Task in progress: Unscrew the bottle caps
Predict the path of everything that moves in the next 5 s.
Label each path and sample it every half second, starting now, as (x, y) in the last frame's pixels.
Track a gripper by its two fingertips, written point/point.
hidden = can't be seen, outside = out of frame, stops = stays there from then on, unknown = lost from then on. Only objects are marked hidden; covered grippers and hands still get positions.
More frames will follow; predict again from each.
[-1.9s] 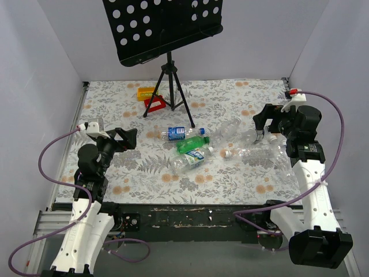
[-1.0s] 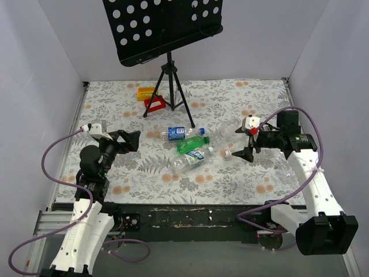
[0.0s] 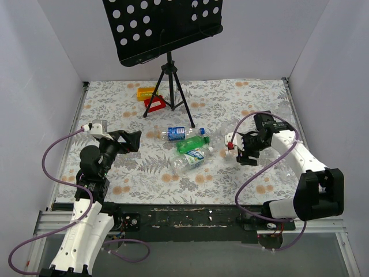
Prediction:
clear bottle with white cap: (249, 154) (249, 154) (249, 153) (249, 152) (251, 153) (254, 154) (255, 156) (255, 155) (248, 149) (242, 145) (241, 148)
large clear bottle: (281, 159) (281, 159) (281, 158) (280, 157) (280, 154) (281, 152) (289, 151) (294, 150) (297, 150) (300, 150) (303, 151)
robot's left gripper: (121, 131)/(140, 131) (122, 131)/(141, 131) (122, 131)/(141, 131) (123, 131)/(141, 131) (123, 131)/(142, 131) (123, 131)/(142, 132) (124, 131)/(142, 132) (124, 131)/(143, 132) (139, 135)/(154, 138) (163, 147)/(171, 147) (184, 155)/(192, 153)
robot's right gripper: (241, 165)/(239, 149) (247, 165)/(245, 149) (247, 163)/(245, 148) (247, 162)/(245, 147) (248, 160)/(246, 145) (251, 163)/(250, 147) (253, 167)/(251, 151) (251, 164)/(250, 155) (245, 163)/(245, 153) (233, 160)/(234, 151) (230, 165)/(231, 155)

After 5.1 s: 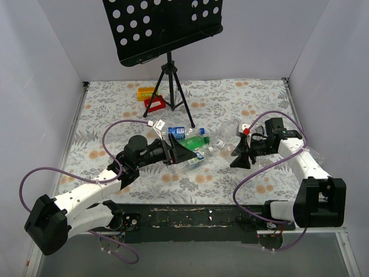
clear bottle with white cap: (240, 148) (240, 148) (240, 148) (236, 153) (236, 153) (235, 154) (235, 155) (234, 154) (232, 158) (230, 164) (229, 169)
robot's left gripper: (188, 156)/(197, 154) (194, 153)/(201, 152) (197, 156)/(204, 152) (208, 151)/(217, 147) (210, 152)/(218, 150) (212, 150)/(217, 148) (212, 151)/(216, 148) (209, 149)/(214, 145) (200, 147)/(214, 136) (188, 155)/(197, 170) (202, 161)/(207, 179)
robot's right gripper: (230, 164)/(231, 155) (229, 164)/(230, 155) (228, 165)/(229, 155) (225, 167)/(225, 157) (225, 169)/(225, 159) (225, 168)/(226, 159) (225, 169)/(226, 159) (223, 165)/(225, 155) (224, 167)/(225, 157) (221, 178)/(219, 168) (221, 182)/(218, 172)

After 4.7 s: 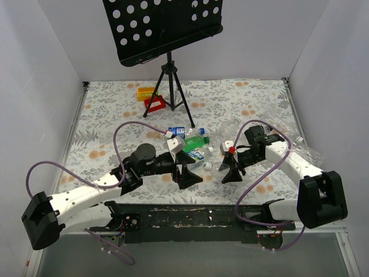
robot's left gripper: (196, 162)/(203, 179) (204, 163)/(208, 180) (206, 166)/(208, 175) (205, 166)/(207, 169) (202, 163)/(206, 161) (189, 160)/(203, 158) (189, 163)/(197, 182) (198, 165)/(202, 187) (204, 166)/(207, 182) (207, 168)/(209, 175) (206, 168)/(208, 172)

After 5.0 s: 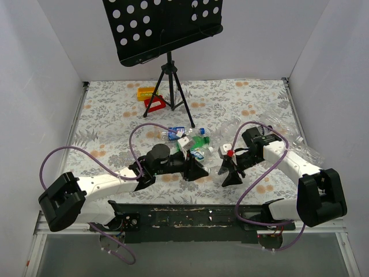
robot's left gripper: (205, 168)/(208, 172) (202, 167)/(207, 165) (190, 157)/(204, 155) (188, 156)/(198, 174) (199, 164)/(202, 184) (205, 166)/(207, 178) (205, 170)/(207, 175) (205, 170)/(209, 168) (200, 168)/(209, 165) (189, 164)/(202, 177) (197, 164)/(200, 186)

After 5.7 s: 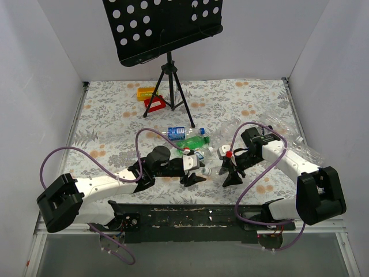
robot's left gripper: (205, 167)/(206, 178) (205, 169)/(206, 176) (202, 169)/(207, 169) (197, 163)/(211, 160) (179, 150)/(191, 158) (192, 158)/(197, 182) (203, 161)/(206, 183) (207, 167)/(207, 185) (207, 169)/(207, 182) (207, 172)/(207, 179) (204, 168)/(208, 172)

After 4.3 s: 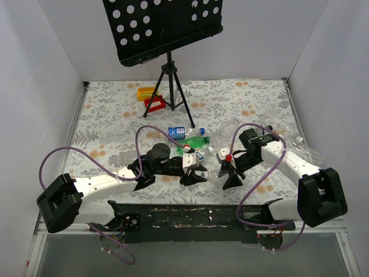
robot's left gripper: (207, 171)/(207, 180) (206, 171)/(207, 178) (203, 168)/(207, 168) (197, 157)/(211, 161) (195, 162)/(199, 185) (203, 164)/(205, 184) (205, 169)/(206, 179) (205, 172)/(207, 177) (202, 171)/(207, 171) (195, 157)/(207, 164) (188, 163)/(194, 185)

